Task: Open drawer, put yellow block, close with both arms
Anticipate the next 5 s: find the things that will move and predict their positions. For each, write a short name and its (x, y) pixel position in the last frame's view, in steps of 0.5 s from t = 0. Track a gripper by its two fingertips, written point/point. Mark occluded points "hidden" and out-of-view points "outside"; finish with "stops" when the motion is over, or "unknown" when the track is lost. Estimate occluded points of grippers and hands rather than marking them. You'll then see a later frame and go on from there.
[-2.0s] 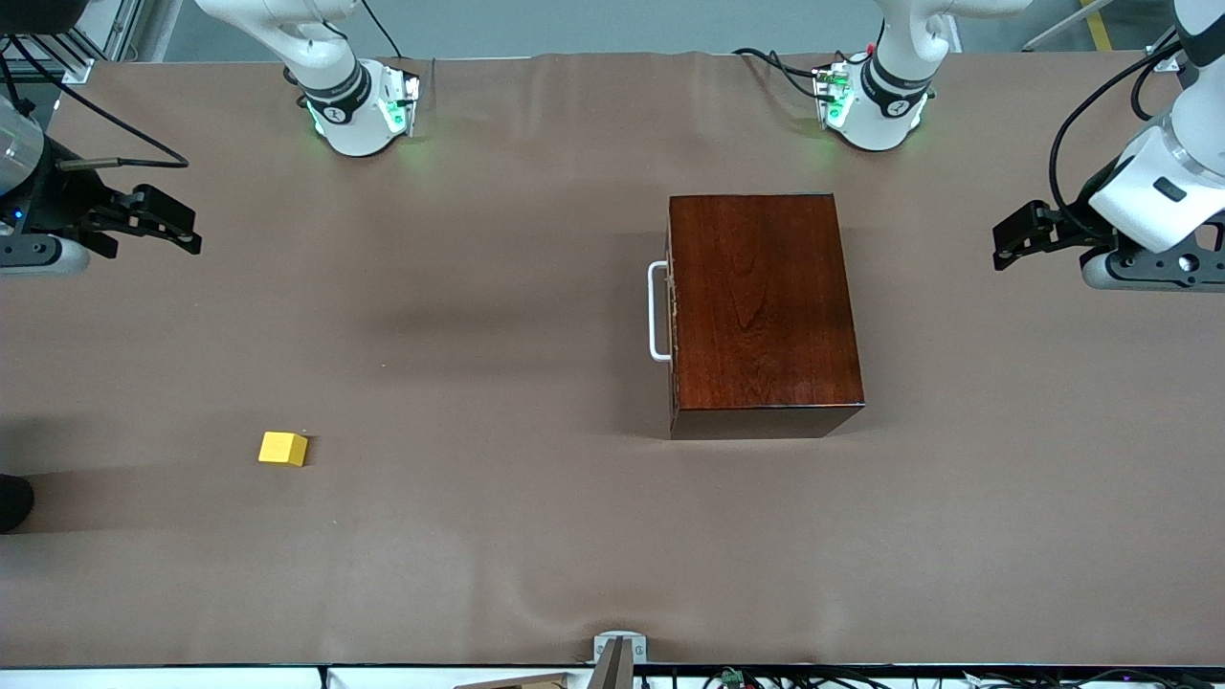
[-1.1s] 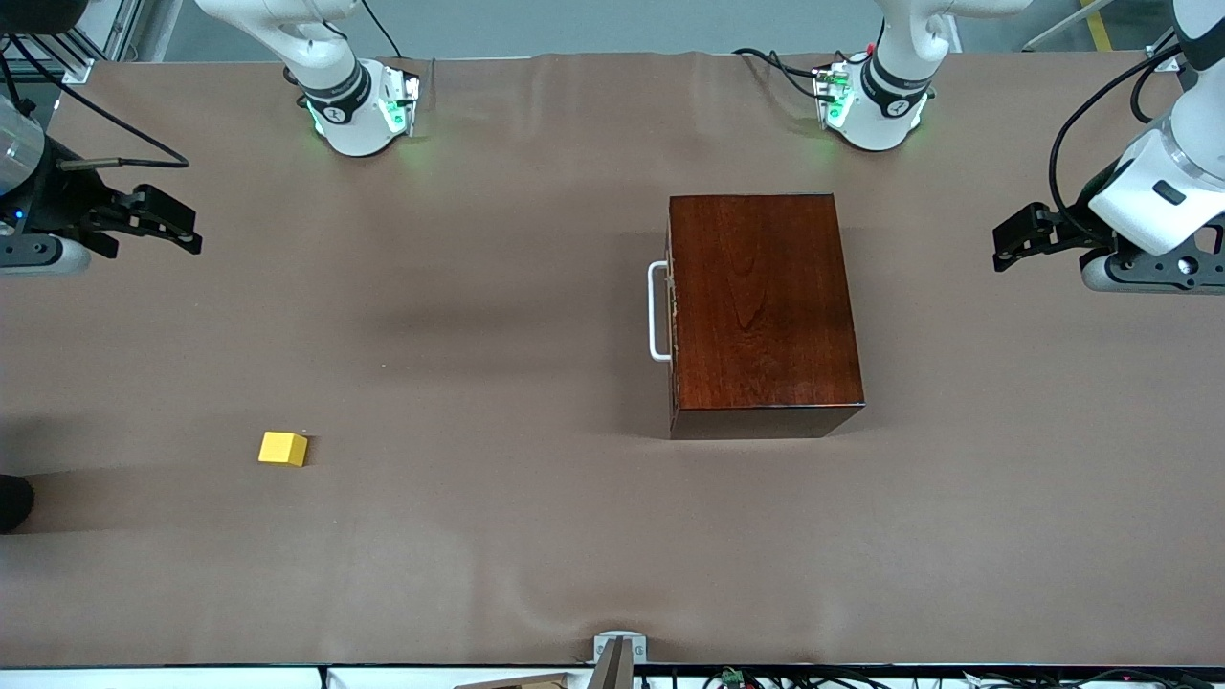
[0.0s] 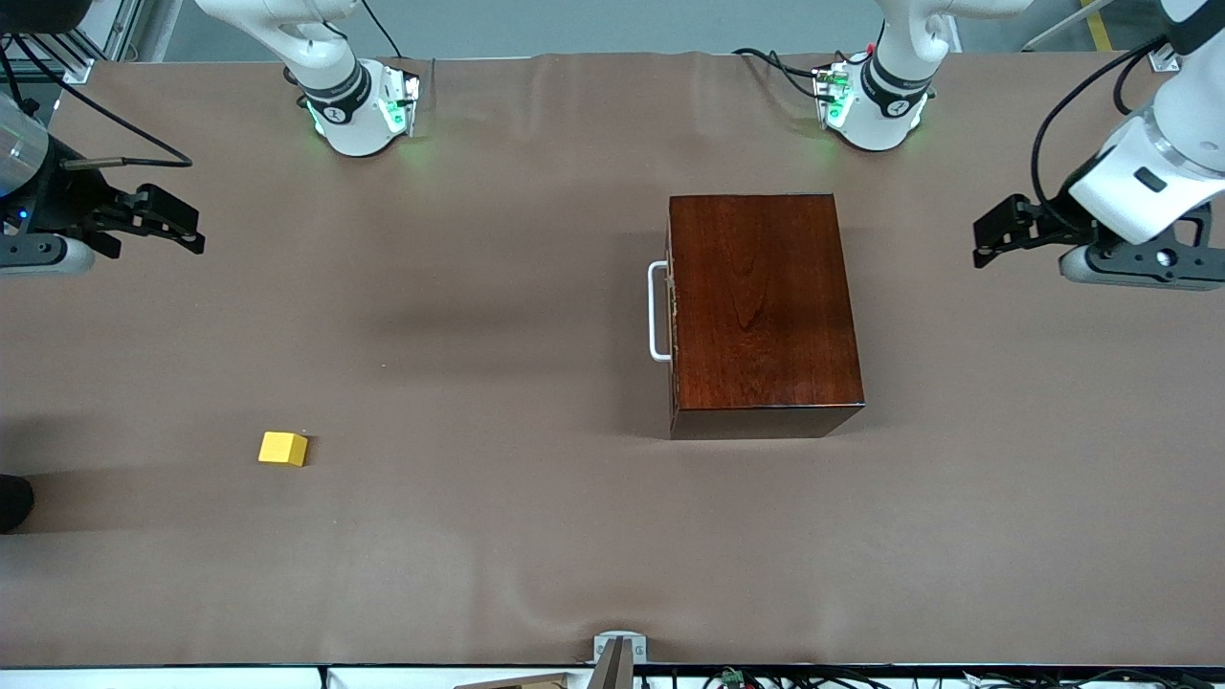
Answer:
robot's left gripper: (980, 262)/(1060, 268) (944, 262)/(1025, 274) (800, 236)/(875, 259) (658, 237)/(730, 248) (567, 250)/(632, 255) (574, 278)/(633, 281) (593, 296)/(648, 297) (605, 301)/(657, 302) (604, 303)/(656, 304) (599, 314)/(651, 314) (577, 324)/(630, 325)
robot's right gripper: (123, 251)/(200, 247) (123, 251)/(200, 247) (125, 252)/(202, 248) (149, 281)/(221, 277) (199, 328)/(264, 325) (233, 376)/(289, 376) (240, 429)/(294, 430) (250, 446)/(302, 445) (252, 444)/(301, 444) (267, 444)/(296, 444) (257, 458)/(288, 452)

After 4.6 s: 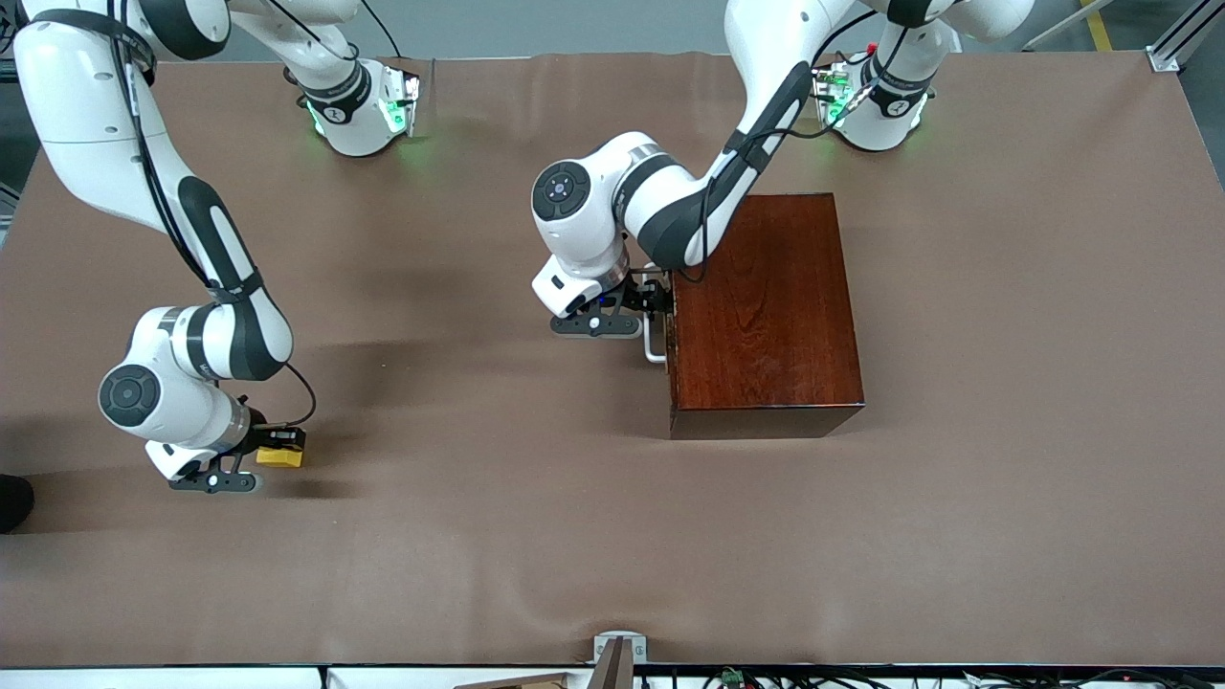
yellow block: (281, 450) (273, 455) (265, 460) (256, 465) (249, 465) (243, 465) (243, 465) (243, 465) (243, 465) (244, 464) (270, 455)
wooden drawer with white handle: (745, 312) (732, 312) (720, 312) (708, 312) (704, 312) (698, 312) (685, 312) (673, 312) stops
robot's left gripper: (596, 315)/(648, 315) (571, 323)/(625, 325) (562, 321)/(615, 324) (556, 320)/(609, 322) (550, 314)/(603, 316) (548, 312)/(602, 315) (531, 310)/(585, 314) (519, 307)/(574, 313) (516, 305)/(570, 311) (491, 262)/(546, 268) (548, 251)/(614, 251)
robot's right gripper: (266, 445)/(296, 445) (251, 461)/(282, 453) (238, 458)/(268, 443) (234, 470)/(264, 449) (222, 473)/(251, 448) (220, 471)/(249, 446) (221, 471)/(250, 446) (220, 470)/(249, 445) (220, 470)/(249, 445) (220, 470)/(249, 445) (241, 463)/(267, 436)

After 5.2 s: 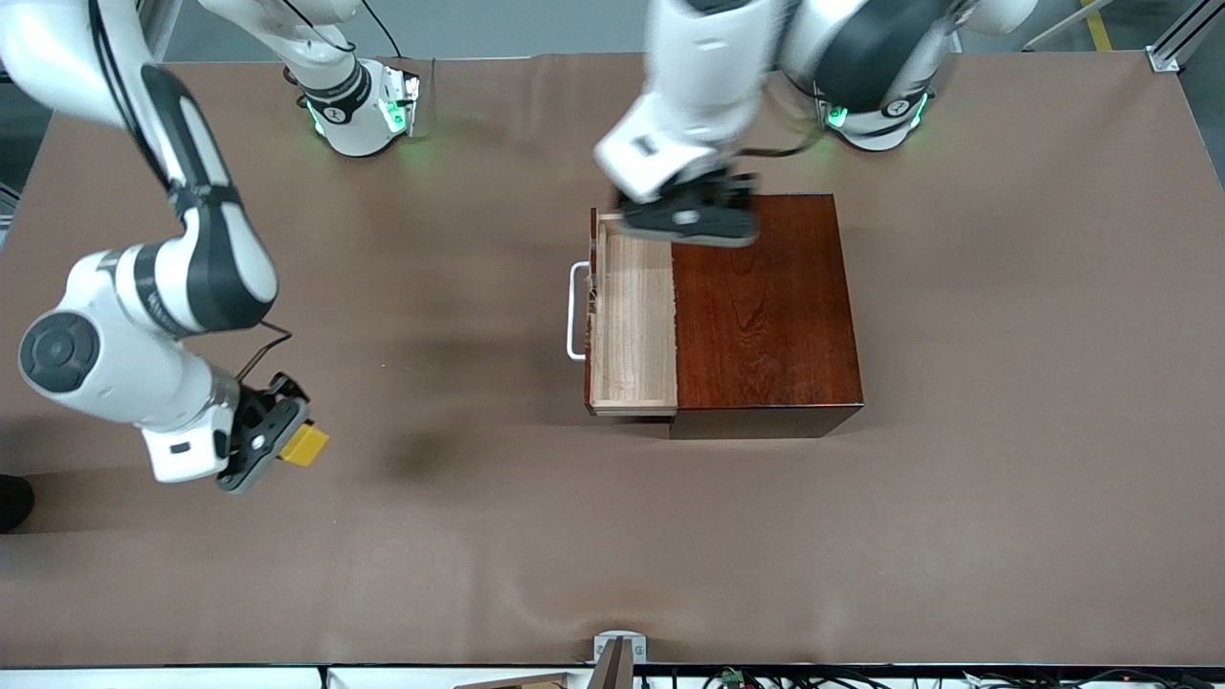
yellow block: (302, 444) (447, 394) (532, 355) (592, 336) (616, 333) (627, 329) stops
robot's left gripper: (645, 224)/(718, 232) (904, 201)/(986, 226) (1012, 227)/(1095, 249) (1033, 266)/(1116, 272) (1020, 282)/(1101, 284) (1019, 271)/(1101, 273) (1024, 259)/(1107, 261) (1021, 264)/(1103, 266) stops
robot's right gripper: (282, 452)/(306, 422) (430, 411)/(444, 374) (546, 355)/(547, 319) (592, 349)/(589, 317) (612, 350)/(609, 319) (620, 342)/(617, 311) (622, 346)/(619, 315) (625, 344)/(622, 315) (618, 352)/(615, 301) (601, 342)/(601, 287) (464, 378)/(486, 317)

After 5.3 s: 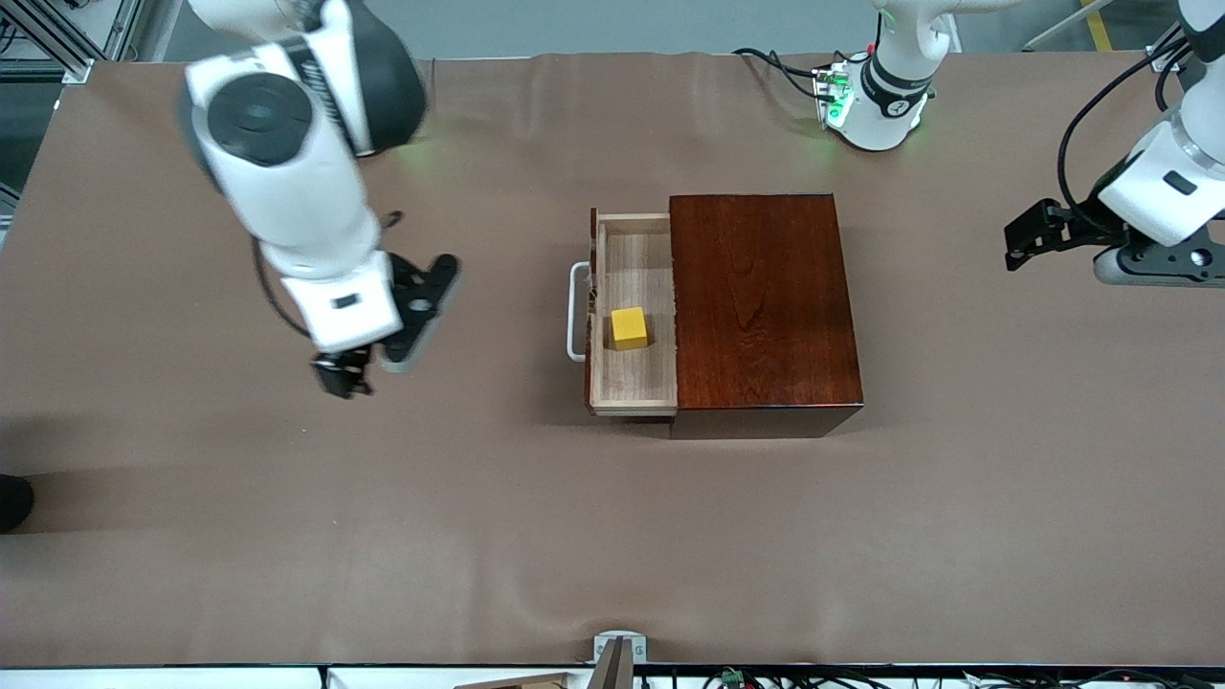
yellow block: (628, 327) (628, 327) (628, 327) (628, 327) (628, 327) (642, 328) (657, 329) hidden hidden hidden hidden
wooden drawer with white handle: (668, 312) (668, 312) (668, 312) (668, 312) (668, 312) (685, 312) (704, 312) (745, 312) stops
robot's left gripper: (1011, 264)/(1093, 268) (893, 233)/(970, 253) (686, 184)/(742, 233) (569, 225)/(593, 282) (559, 286)/(559, 338) (570, 282)/(568, 333) (599, 282)/(596, 333) (663, 291)/(660, 342) (662, 293)/(665, 344) (600, 279)/(639, 312) (678, 254)/(752, 260)
robot's right gripper: (367, 388)/(404, 327) (222, 345)/(286, 289) (159, 280)/(242, 247) (140, 264)/(218, 245) (113, 231)/(186, 233) (94, 231)/(167, 238) (92, 237)/(168, 238) (86, 241)/(163, 241) (77, 244)/(156, 242) (79, 259)/(159, 257) (81, 259)/(160, 259)

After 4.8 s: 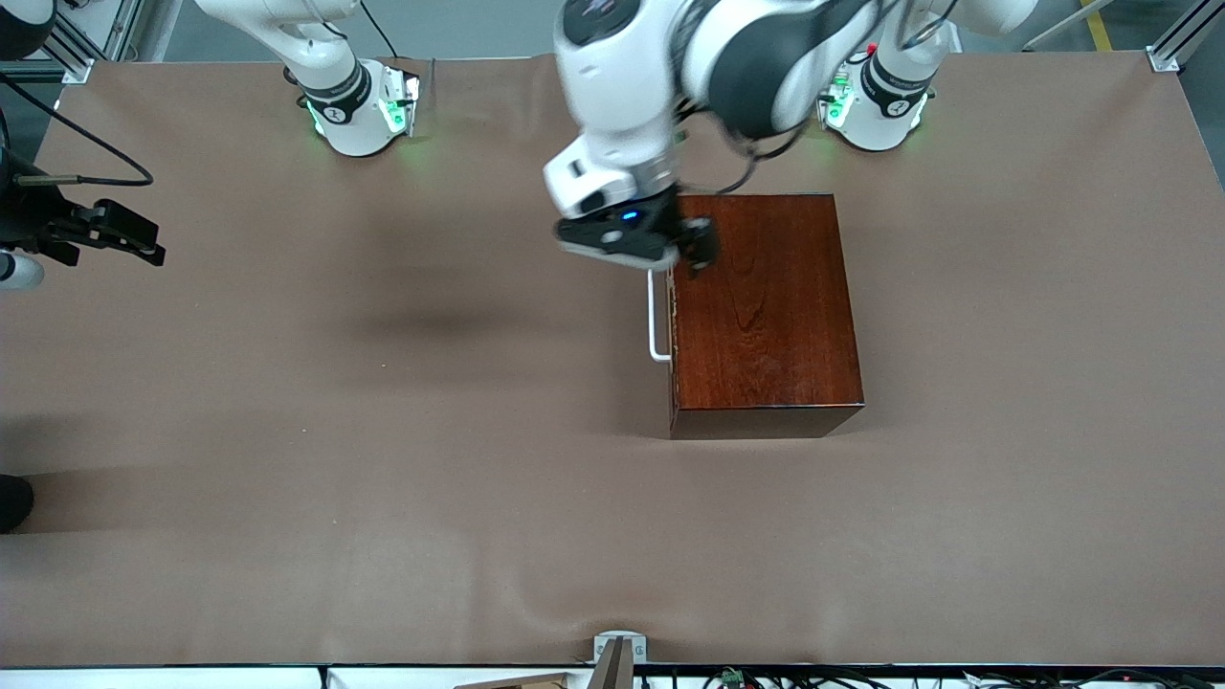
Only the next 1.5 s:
robot's left gripper: (627, 259)/(691, 274) (812, 256)/(895, 257) (996, 249)/(1078, 241) (1019, 270)/(1097, 261)

